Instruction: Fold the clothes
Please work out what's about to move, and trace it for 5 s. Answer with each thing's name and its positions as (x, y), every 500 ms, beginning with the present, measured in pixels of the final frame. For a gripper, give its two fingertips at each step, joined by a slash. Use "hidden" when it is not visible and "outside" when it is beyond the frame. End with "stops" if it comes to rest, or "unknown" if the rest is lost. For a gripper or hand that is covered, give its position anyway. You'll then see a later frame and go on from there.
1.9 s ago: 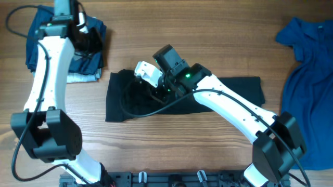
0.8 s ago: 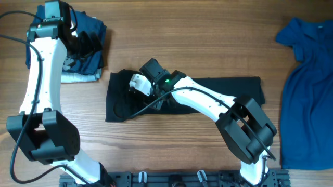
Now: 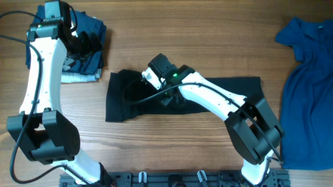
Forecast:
robot's right gripper: (160, 94)/(161, 94) (151, 86)/(152, 86) (152, 100)/(158, 95) (153, 103)/(157, 98) (154, 104)/(158, 99) (165, 100)/(166, 100) (152, 83)/(153, 82) (134, 88)/(135, 87) (145, 81)/(145, 81) (158, 103)/(159, 103) (235, 82)/(245, 84)

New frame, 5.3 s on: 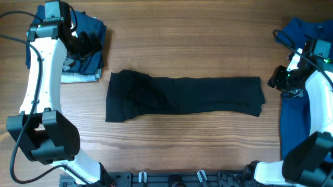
black garment: (180, 96) (180, 96) (180, 96) (180, 96) (198, 93) (185, 94) (176, 95) stops
robot's right gripper: (269, 82)/(282, 88) (256, 94)/(269, 97) (251, 89)/(261, 91) (255, 91)/(255, 91) (279, 81)/(279, 81) (221, 71)/(221, 71) (189, 84)/(192, 84) (186, 82)/(192, 82) (207, 81)/(208, 82) (191, 105)/(193, 105) (196, 75)/(197, 75)

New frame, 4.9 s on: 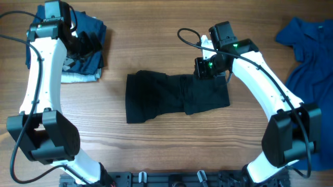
robot's right gripper: (195, 74)/(196, 74) (177, 72)/(180, 72) (188, 83)/(197, 79) (181, 94)/(192, 88) (182, 95)/(184, 94) (186, 101)/(189, 99) (173, 104)/(183, 99) (184, 81)/(185, 81) (185, 83)/(187, 83) (185, 100)/(185, 100) (210, 82)/(220, 82)

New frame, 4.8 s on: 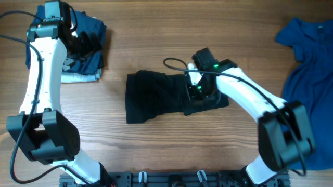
black garment: (176, 95) (176, 95) (176, 95) (193, 90) (212, 84) (201, 86) (199, 87) stops
robot's right gripper: (186, 102)/(189, 102) (229, 76)/(241, 77) (217, 86)/(226, 87) (241, 80)/(241, 80) (253, 60)/(253, 60) (198, 69)/(198, 68) (175, 80)/(182, 77) (208, 69)/(208, 69) (208, 68)/(208, 68) (213, 78)/(213, 78) (209, 103)/(210, 103)

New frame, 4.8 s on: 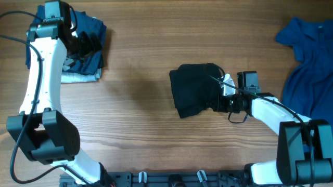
robot's left gripper: (77, 61)/(100, 48) (77, 61)/(100, 48) (77, 61)/(100, 48) (77, 61)/(100, 48) (77, 61)/(100, 48) (77, 61)/(100, 48) (77, 61)/(100, 48) (77, 61)/(100, 48) (77, 61)/(100, 48) (75, 49)/(98, 36) (153, 74)/(179, 68)
robot's right gripper: (208, 103)/(208, 103) (209, 68)/(209, 68) (204, 73)/(205, 73) (216, 98)/(216, 98) (210, 68)/(210, 68) (198, 64)/(198, 64) (189, 71)/(189, 70) (194, 91)/(194, 91) (216, 61)/(228, 58) (238, 55)/(267, 55) (238, 56)/(268, 56)

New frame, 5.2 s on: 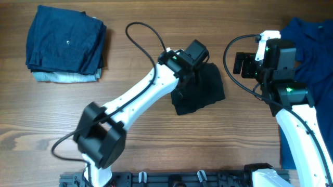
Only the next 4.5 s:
black garment: (196, 86) (196, 86) (196, 86) (196, 86) (196, 86) (198, 86) (190, 75) (179, 62) (127, 9) (64, 15)
robot's left gripper: (168, 84)/(193, 80) (166, 96)/(188, 89) (171, 94)/(188, 89) (168, 99)/(184, 93) (165, 94)/(185, 91) (175, 95)/(191, 94) (186, 95)/(187, 94) (165, 61)/(166, 61) (119, 5)/(120, 4) (58, 11)/(58, 10)

